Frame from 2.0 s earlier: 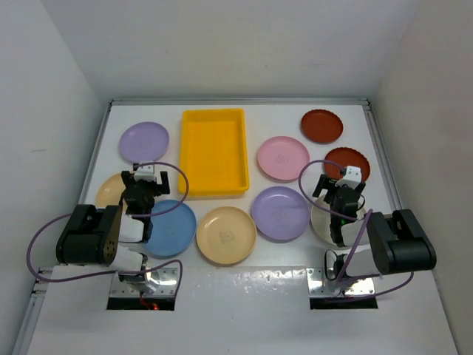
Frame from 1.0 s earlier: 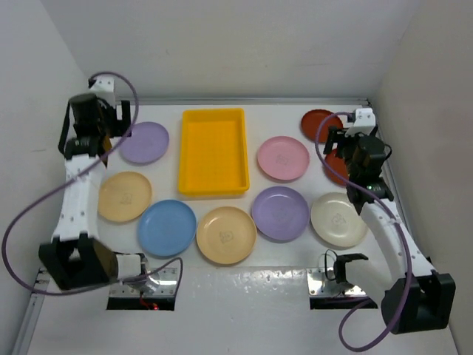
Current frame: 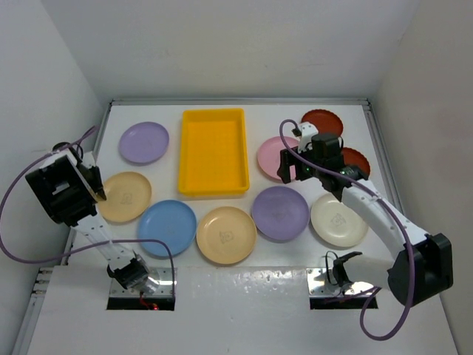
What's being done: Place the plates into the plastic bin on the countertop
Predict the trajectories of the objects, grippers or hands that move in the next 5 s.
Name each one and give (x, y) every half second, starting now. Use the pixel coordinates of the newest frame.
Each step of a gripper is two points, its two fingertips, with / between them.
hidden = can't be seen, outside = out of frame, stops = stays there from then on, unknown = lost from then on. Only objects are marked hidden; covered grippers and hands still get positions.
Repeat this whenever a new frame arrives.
tan plate: (124, 197) (142, 175) (180, 132) (206, 142) (213, 150) (217, 154) stops
purple plate: (144, 143) (145, 142) (145, 141) (146, 141) (146, 141) (146, 141) (146, 141) (146, 141) (139, 110) (182, 119) (211, 140)
robot's left gripper: (99, 200)/(104, 198) (82, 176)/(82, 176) (142, 107)/(142, 107) (186, 134)/(186, 134) (192, 143)/(196, 144) (178, 119)/(191, 121) (110, 137)/(125, 133) (124, 144)/(124, 144) (111, 122)/(111, 122) (170, 103)/(170, 103) (188, 132)/(188, 132)
robot's right gripper: (279, 171)/(298, 165) (273, 174)/(294, 167) (281, 171)/(303, 168) (284, 171)/(306, 169) (285, 173)/(307, 170) (284, 177)/(306, 174) (283, 179)/(304, 176) (283, 181)/(304, 178) stops

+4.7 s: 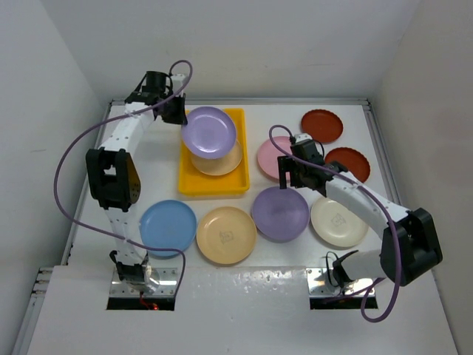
purple plate: (209, 132) (213, 144) (216, 155) stops
pink plate: (283, 158) (283, 158) (283, 158) (283, 158) (284, 155) (271, 138) (231, 123) (215, 157) stops
blue plate: (167, 228) (167, 228) (167, 228) (167, 228) (167, 228) (167, 228) (167, 228) (167, 228) (167, 228) (161, 221) (149, 208)
robot's left gripper: (185, 121)/(185, 121) (192, 141)/(192, 141) (194, 145)/(198, 146) (191, 146)/(200, 148) (169, 119)/(182, 123) (122, 153)/(136, 152) (114, 163)/(128, 162) (116, 165)/(129, 163) (137, 185)/(149, 190) (146, 214)/(154, 219) (128, 194)/(128, 194)
robot's right gripper: (283, 181)/(305, 179) (285, 183)/(307, 181) (285, 183)/(307, 181) (295, 167)/(314, 174) (301, 168)/(304, 170) (312, 140)/(312, 140) (248, 125)/(248, 125) (236, 150)/(241, 149) (234, 148)/(244, 146) (238, 155)/(249, 152) (250, 156)/(261, 154)

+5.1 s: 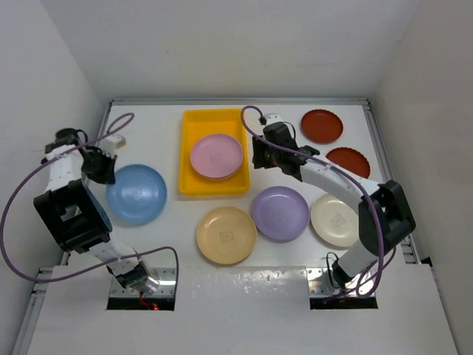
blue plate: (136, 194) (176, 132) (207, 144) (216, 152) stops
purple plate: (280, 214) (280, 214) (280, 214) (280, 214) (280, 214) (277, 196) (266, 140) (230, 146) (216, 152) stops
robot's left gripper: (114, 181)/(114, 181) (145, 126)/(145, 126) (194, 135)/(194, 135) (190, 142)/(195, 143) (187, 138)/(195, 140) (177, 123)/(186, 126) (175, 127)/(183, 130) (154, 131)/(164, 134) (152, 134)/(162, 137) (167, 142)/(178, 149) (175, 161)/(185, 169)
robot's right gripper: (256, 159)/(267, 157) (276, 166)/(287, 165) (287, 173)/(299, 174) (286, 176)/(302, 176) (289, 202)/(306, 201) (301, 190)/(301, 190) (311, 136)/(311, 136) (248, 141)/(248, 141) (238, 146)/(245, 145) (236, 150)/(246, 147) (238, 144)/(240, 144)

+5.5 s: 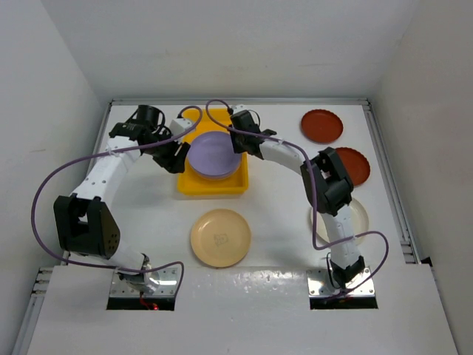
tan plate: (220, 237) (218, 239) (206, 247) (217, 233) (214, 183) (207, 142) (211, 149) (214, 152) stops
cream plate: (339, 220) (339, 220) (339, 220) (339, 220) (339, 220) (339, 220) (339, 220) (339, 220) (341, 214) (344, 202) (299, 157)
dark red plate: (347, 166) (347, 166) (347, 166) (347, 166) (347, 166) (347, 166) (347, 166) (347, 166) (347, 166) (353, 158) (357, 152)
robot's left gripper: (175, 161)/(184, 170) (189, 213)/(194, 226) (195, 219)/(199, 228) (209, 214)/(209, 214) (209, 143)/(209, 143) (186, 134)/(186, 134) (193, 139)/(195, 139) (187, 141)/(196, 143) (186, 128)/(195, 131) (179, 128)/(189, 130) (178, 128)/(188, 130)
robot's right gripper: (237, 145)/(239, 144) (262, 142)/(272, 140) (293, 179)/(305, 179) (303, 181)/(315, 182) (296, 181)/(309, 181) (286, 172)/(299, 170) (293, 171)/(305, 172) (347, 195)/(364, 213) (361, 226)/(371, 242) (366, 225)/(366, 225) (344, 162)/(344, 162)

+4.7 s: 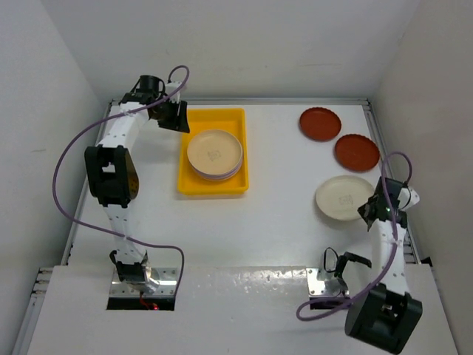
cream plate: (345, 197) (267, 130) (216, 144) (215, 150) stops
dark red plate: (357, 152) (357, 152) (357, 152) (357, 152) (357, 152) (357, 152) (348, 148) (322, 124) (226, 112) (216, 144) (215, 151)
robot's left gripper: (179, 128)/(189, 130) (173, 126)/(183, 128) (151, 129)/(161, 130) (151, 129)/(161, 130) (151, 129)/(161, 130) (150, 134)/(160, 135) (142, 133)/(153, 134) (139, 133)/(150, 134) (130, 143)/(141, 143) (127, 148)/(138, 147) (127, 148)/(138, 147)
robot's right gripper: (366, 214)/(366, 214) (296, 134)/(296, 134) (241, 138)/(241, 138) (238, 146)/(248, 145) (317, 136)/(332, 147) (356, 158)/(362, 173) (357, 169)/(357, 169) (349, 146)/(349, 146) (241, 118)/(241, 118) (239, 140)/(240, 140) (249, 130)/(264, 133)

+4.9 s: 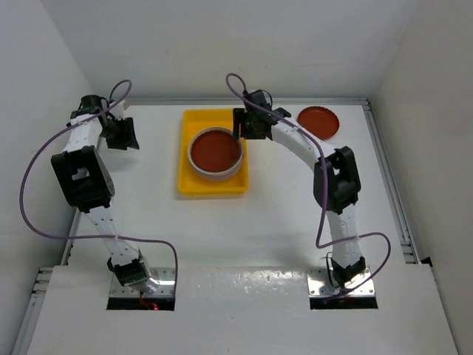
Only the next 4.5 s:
dark red plate: (319, 123) (318, 123) (316, 122) (274, 119) (225, 120) (214, 146) stops
robot's left gripper: (127, 148)/(138, 147) (127, 148)/(138, 147) (125, 148)/(137, 148) (124, 147)/(135, 146) (124, 145)/(136, 145) (125, 147)/(136, 146) (125, 147)/(136, 146) (126, 147)/(137, 146) (139, 162)/(151, 163) (136, 177)/(148, 179)
robot's right gripper: (237, 135)/(252, 136) (322, 134)/(331, 146) (326, 135)/(327, 138) (319, 136)/(319, 136) (247, 124)/(247, 124) (238, 141)/(238, 141) (232, 144)/(246, 142) (266, 130)/(291, 131) (319, 206)/(343, 217) (320, 211)/(344, 223)

